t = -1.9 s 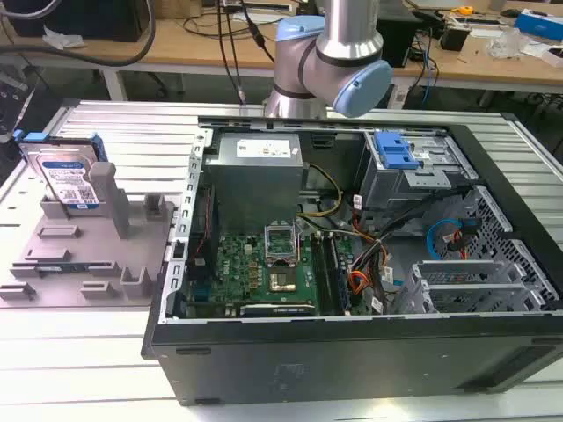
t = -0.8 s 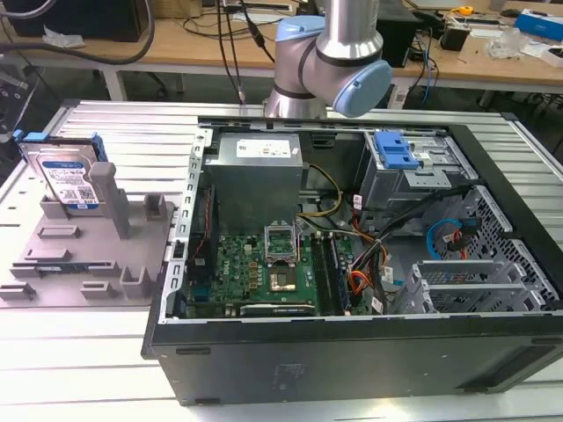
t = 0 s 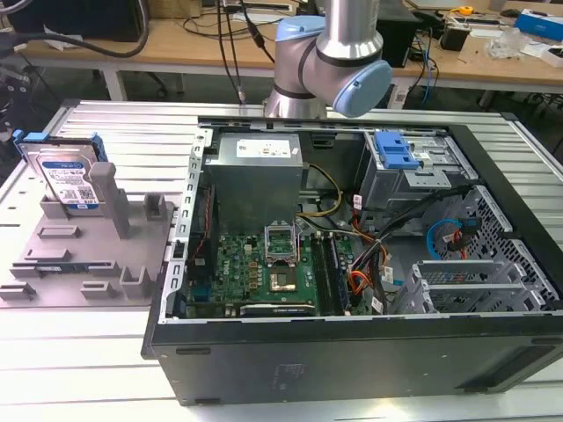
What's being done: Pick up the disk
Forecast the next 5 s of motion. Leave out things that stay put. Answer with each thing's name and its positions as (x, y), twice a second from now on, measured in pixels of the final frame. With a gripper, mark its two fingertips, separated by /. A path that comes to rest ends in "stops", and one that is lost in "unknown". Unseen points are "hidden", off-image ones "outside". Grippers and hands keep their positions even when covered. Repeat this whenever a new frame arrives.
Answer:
black robot gripper: (6, 142)/(18, 135) (10, 146)/(22, 134) (12, 148)/(25, 134) (19, 153)/(28, 134) (24, 158)/(30, 134) (25, 159)/(31, 134) (24, 158)/(32, 134) (22, 155)/(32, 134) (19, 153)/(33, 134) (16, 151)/(33, 133) (16, 148)/(34, 131)

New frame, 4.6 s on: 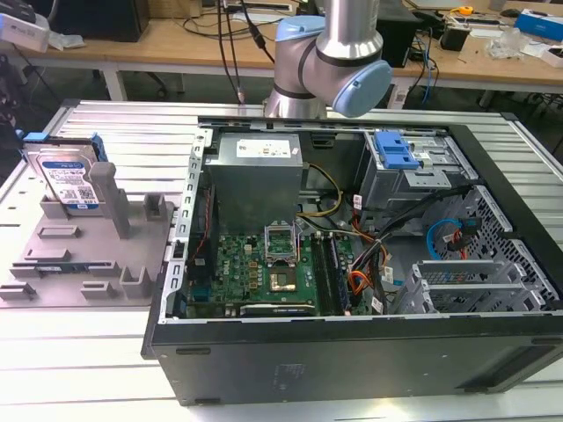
black robot gripper: (16, 150)/(33, 133) (16, 148)/(34, 130) (16, 145)/(34, 128) (16, 142)/(35, 125) (17, 139)/(35, 121) (17, 136)/(36, 118) (17, 133)/(37, 114) (19, 135)/(38, 116) (20, 139)/(40, 119) (26, 147)/(44, 127) (32, 156)/(49, 135)

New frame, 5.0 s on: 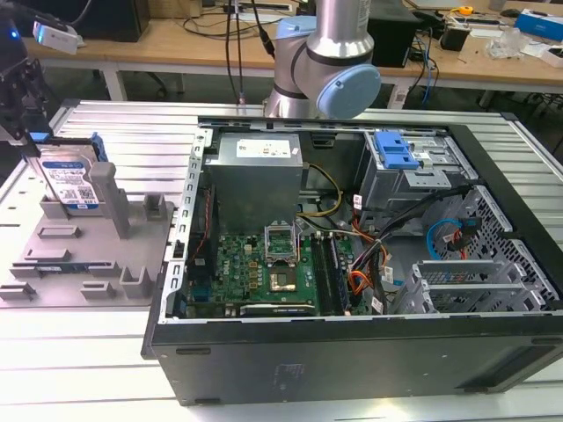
black robot gripper: (32, 156)/(49, 135) (33, 157)/(50, 137) (34, 159)/(51, 138) (35, 160)/(52, 140) (35, 162)/(53, 142) (37, 164)/(54, 143) (37, 165)/(54, 144) (38, 165)/(54, 146) stops

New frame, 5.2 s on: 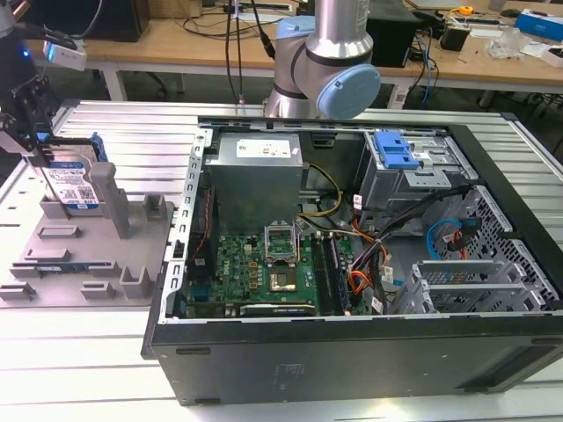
hard disk in blue caddy: (69, 174) (69, 174) (69, 174) (68, 173) (66, 170) (58, 154) (49, 136) (41, 120) (33, 104) (26, 89) (18, 74)
black robot gripper: (41, 165)/(52, 149) (43, 165)/(51, 152) (44, 165)/(50, 154) (44, 165)/(50, 153) (42, 161)/(48, 149) (31, 141)/(37, 130) (19, 118)/(25, 107) (11, 99)/(16, 88) (3, 80)/(6, 68) outside outside

